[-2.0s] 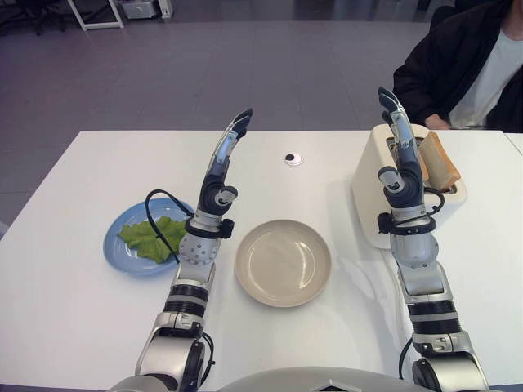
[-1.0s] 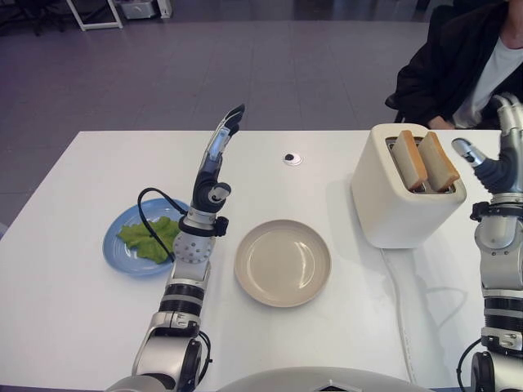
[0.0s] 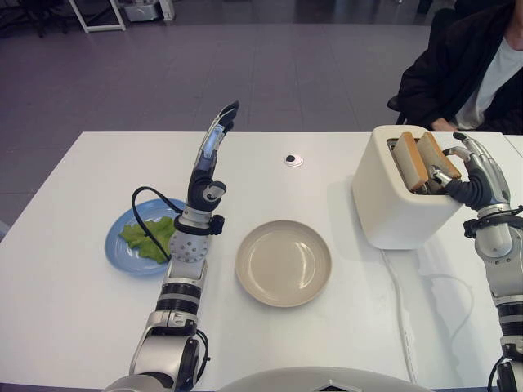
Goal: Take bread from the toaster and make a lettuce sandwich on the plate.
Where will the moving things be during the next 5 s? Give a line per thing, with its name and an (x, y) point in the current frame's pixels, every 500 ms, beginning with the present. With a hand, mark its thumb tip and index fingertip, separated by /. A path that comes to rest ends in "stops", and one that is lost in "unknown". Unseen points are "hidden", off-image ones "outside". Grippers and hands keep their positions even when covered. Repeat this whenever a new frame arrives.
white bread slice: (437, 167) (449, 146) (454, 126) (439, 108) (319, 220) (284, 256) (288, 255) stops
green lettuce leaf: (155, 238) (155, 238) (155, 238) (155, 238) (155, 238) (155, 238) (157, 239) (166, 228) (177, 214) (244, 224) (279, 250)
beige plate: (283, 263) (283, 263) (283, 263) (283, 263) (283, 263) (285, 261) (290, 257) stops
blue plate: (151, 236) (151, 236) (151, 236) (151, 236) (151, 236) (151, 236) (151, 236) (148, 238) (144, 241) stops
left robot hand: (209, 196)/(238, 105) (207, 196)/(235, 104) (201, 193)/(224, 101) (181, 178)/(183, 86) (179, 204)/(170, 151) (170, 233)/(157, 198) (174, 246)/(162, 216) (176, 235)/(171, 209) (177, 219)/(180, 198) (244, 228)/(248, 211) (280, 258)/(290, 243)
right robot hand: (431, 169)/(444, 152) (458, 146)/(473, 133) (479, 124)/(495, 114) (475, 104)/(488, 89) (335, 207)/(337, 191) (292, 243)/(292, 225) (294, 241)/(288, 212) (300, 235)/(291, 201) (307, 228)/(296, 191) (338, 202)/(320, 154) (346, 198)/(325, 147)
human hand: (456, 129)/(454, 137) outside outside outside (477, 129)/(476, 137) (482, 128)/(480, 137) (483, 130)/(481, 138) (488, 129)/(486, 138) (494, 129)/(491, 137) (495, 130)/(493, 138) (484, 130)/(483, 139)

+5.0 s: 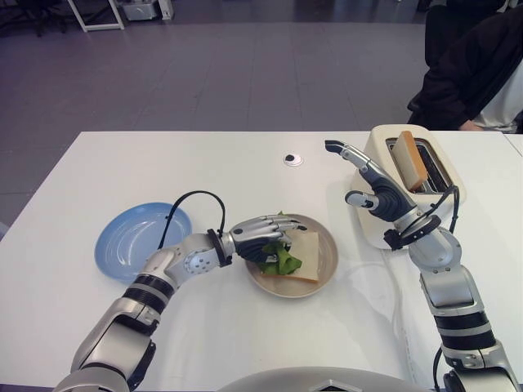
white bread slice: (409, 165) (409, 165) (409, 165) (409, 165) (409, 165) (409, 165) (414, 155) (427, 132) (401, 147) (347, 192) (293, 238)
green lettuce leaf: (279, 250) (286, 249) (293, 248) (299, 247) stops
left robot hand: (280, 258)/(290, 243) (287, 260)/(302, 233) (294, 262)/(315, 224) (301, 261)/(328, 212) (274, 230)/(307, 167) (271, 229)/(302, 168) (272, 229)/(302, 169) (265, 221)/(293, 162) (247, 225)/(282, 164) (226, 239)/(275, 178) (204, 253)/(267, 192)
right robot hand: (346, 198)/(325, 147) (354, 192)/(335, 139) (362, 187)/(346, 130) (378, 174)/(366, 112) (423, 156)/(458, 104) (400, 188)/(419, 148) (415, 162)/(431, 137) (440, 132)/(455, 116) (419, 144)/(432, 129) (363, 184)/(373, 170) (308, 225)/(314, 212)
human hand: (484, 130)/(483, 139) outside outside outside outside outside (521, 125)/(521, 131) outside outside outside (518, 136)/(521, 138)

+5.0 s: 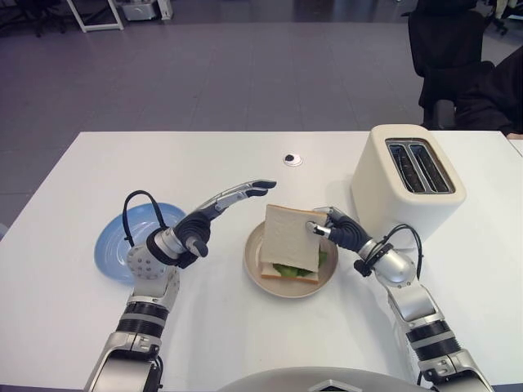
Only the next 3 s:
white bread slice: (291, 256) (289, 258) (286, 260) (283, 263) (283, 264) (292, 249) (279, 198)
white bread slice: (293, 238) (289, 244) (287, 248) (285, 249) (285, 249) (295, 237) (278, 189)
green lettuce leaf: (298, 249) (295, 253) (292, 256) (290, 258) (289, 259) (298, 244) (283, 194)
beige plate: (291, 256) (290, 257) (289, 259) (286, 261) (285, 261) (293, 248) (279, 202)
left robot hand: (204, 253)/(267, 192) (238, 274)/(283, 224) (264, 288)/(294, 248) (258, 280)/(288, 238) (248, 327)/(257, 312) (261, 316)/(269, 312) (266, 220)/(272, 180)
right robot hand: (308, 225)/(314, 212) (305, 231)/(310, 217) (304, 231)/(307, 214) (311, 205)/(309, 179) (311, 274)/(303, 259) (315, 327)/(304, 319) (301, 212)/(298, 198)
human hand: (518, 136)/(521, 138) (519, 129)/(521, 134) (521, 123)/(521, 131) outside outside outside outside

